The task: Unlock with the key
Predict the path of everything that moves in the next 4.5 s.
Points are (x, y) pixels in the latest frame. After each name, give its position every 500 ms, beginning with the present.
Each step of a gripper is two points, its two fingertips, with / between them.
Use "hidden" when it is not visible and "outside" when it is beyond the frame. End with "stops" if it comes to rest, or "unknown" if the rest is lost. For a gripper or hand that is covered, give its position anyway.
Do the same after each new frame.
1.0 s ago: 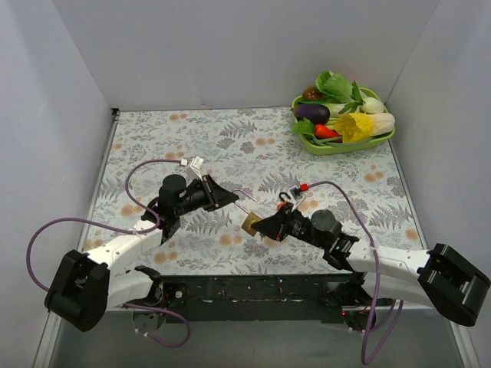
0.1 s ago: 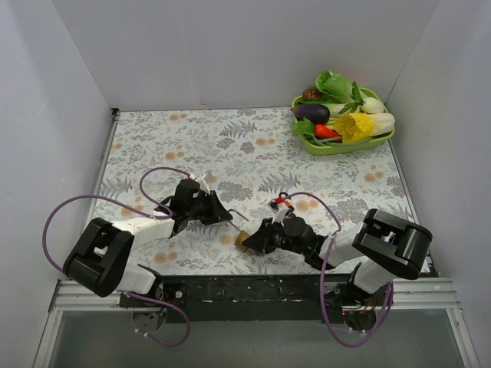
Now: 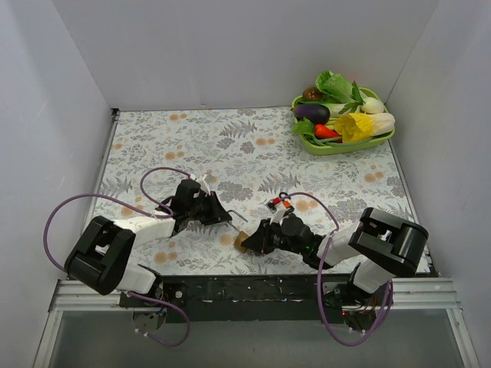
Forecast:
brass padlock with long shackle: (240, 233) (240, 232) (243, 226) (249, 216) (251, 213) stops
silver keys on ring: hidden (255, 256) (254, 250) (253, 240) stops
robot's left gripper: (229, 219)/(231, 218) (233, 215)/(235, 215) (235, 211)/(237, 211) (245, 199)/(247, 199) (248, 195)/(257, 197) (237, 186)/(258, 192) (212, 177)/(236, 176) (166, 164)/(188, 152) (140, 160)/(166, 149) (138, 167)/(164, 154)
robot's right gripper: (243, 242)/(244, 241) (243, 239)/(250, 238) (250, 228)/(260, 225) (269, 210)/(281, 207) (274, 210)/(287, 206) (279, 207)/(293, 204) (287, 200)/(304, 197) (315, 182)/(332, 181) (326, 174)/(344, 173) (328, 175)/(346, 174)

